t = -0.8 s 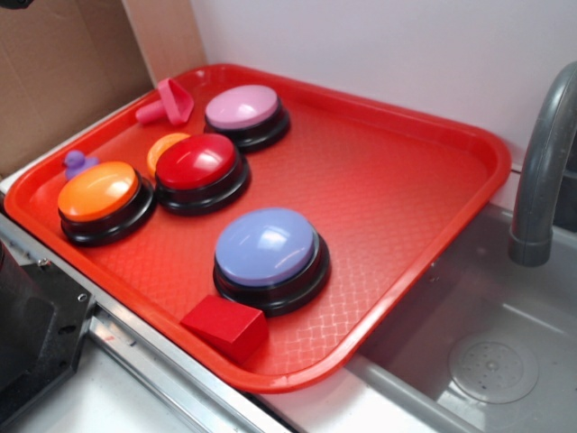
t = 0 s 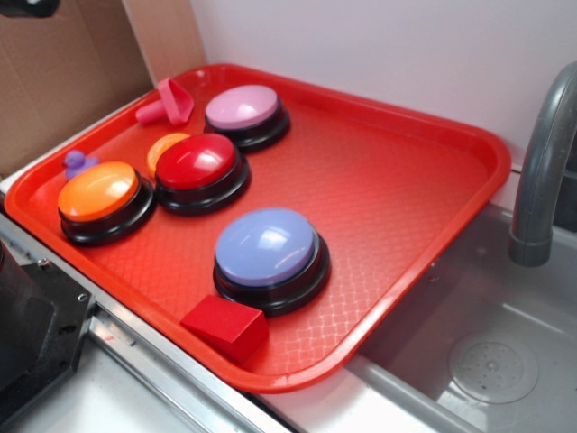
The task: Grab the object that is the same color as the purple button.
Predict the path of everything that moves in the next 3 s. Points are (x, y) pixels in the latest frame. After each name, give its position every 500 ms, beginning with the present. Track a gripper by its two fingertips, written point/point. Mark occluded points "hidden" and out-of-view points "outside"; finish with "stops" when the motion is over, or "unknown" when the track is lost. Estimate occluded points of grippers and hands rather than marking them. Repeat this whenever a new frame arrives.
purple rubber duck: (80, 166) (80, 166) (80, 166) (80, 166) (80, 166) (83, 136) (87, 87)
black robot gripper: outside (0, 69)/(58, 43) (26, 122)/(81, 94) (48, 169)/(100, 140) (61, 187)/(105, 162) (68, 155)/(105, 137) (72, 104)/(107, 94)

